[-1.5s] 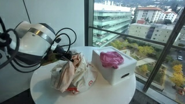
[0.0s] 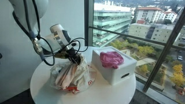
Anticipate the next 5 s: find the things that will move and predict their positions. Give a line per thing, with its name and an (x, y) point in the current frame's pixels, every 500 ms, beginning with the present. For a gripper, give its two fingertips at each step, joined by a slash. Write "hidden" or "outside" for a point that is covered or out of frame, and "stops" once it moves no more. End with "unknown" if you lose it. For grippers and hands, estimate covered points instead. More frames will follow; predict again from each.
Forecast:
peach cloth: (67, 75) (67, 75) (67, 75) (67, 75) (67, 75) (67, 75) (68, 73) (69, 67) (70, 68) (70, 69) (71, 70)
gripper: (80, 66)/(76, 65) (80, 61)/(73, 60) (78, 63)/(71, 62) (68, 78)/(59, 76) (68, 80)/(58, 79) (68, 81)/(63, 81) (65, 76)/(64, 76) (68, 59)/(67, 59) (70, 62)/(69, 62) (72, 73)/(71, 73) (75, 73)/(71, 73)

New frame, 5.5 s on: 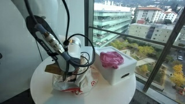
pink cloth: (112, 60) (112, 60) (112, 60) (112, 60) (112, 60) (112, 60) (113, 60) (112, 59) (107, 58) (95, 56) (81, 53)
gripper: (73, 71)/(64, 69) (78, 59)/(67, 56) (95, 54)/(85, 51) (105, 55)/(96, 52) (109, 57)/(101, 53) (110, 58)/(103, 54) (110, 59)/(104, 57) (109, 58)/(107, 57) (105, 51)/(103, 51) (91, 48)/(89, 48) (75, 45)/(73, 45)

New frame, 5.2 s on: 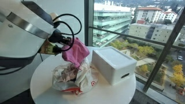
peach cloth: (71, 72) (71, 72) (71, 73) (71, 73) (71, 73) (72, 74) hidden (73, 77) (73, 76) stops
pink cloth: (75, 52) (72, 65) (69, 73) (72, 67) (76, 66) (79, 69) (82, 72) (82, 73) (81, 74) stops
gripper: (71, 45)/(69, 45) (68, 58)/(66, 58) (64, 68)/(62, 68) (64, 64)/(62, 64) (73, 59)/(71, 59) (75, 69)/(73, 68) (80, 74)/(78, 74) (82, 74)/(79, 74) (81, 78)/(72, 76) (78, 72)/(67, 70) (72, 71)/(60, 72)

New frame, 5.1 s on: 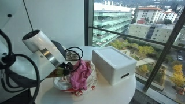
gripper: (70, 72)/(59, 73) (64, 71)/(52, 74) (62, 71)/(51, 75) (58, 71)/(45, 74) (59, 74)/(46, 76) (60, 68)/(54, 69) (58, 74)/(56, 74) (52, 85)/(51, 85) (48, 84)/(46, 83) (55, 65)/(53, 65) (57, 51)/(56, 52)

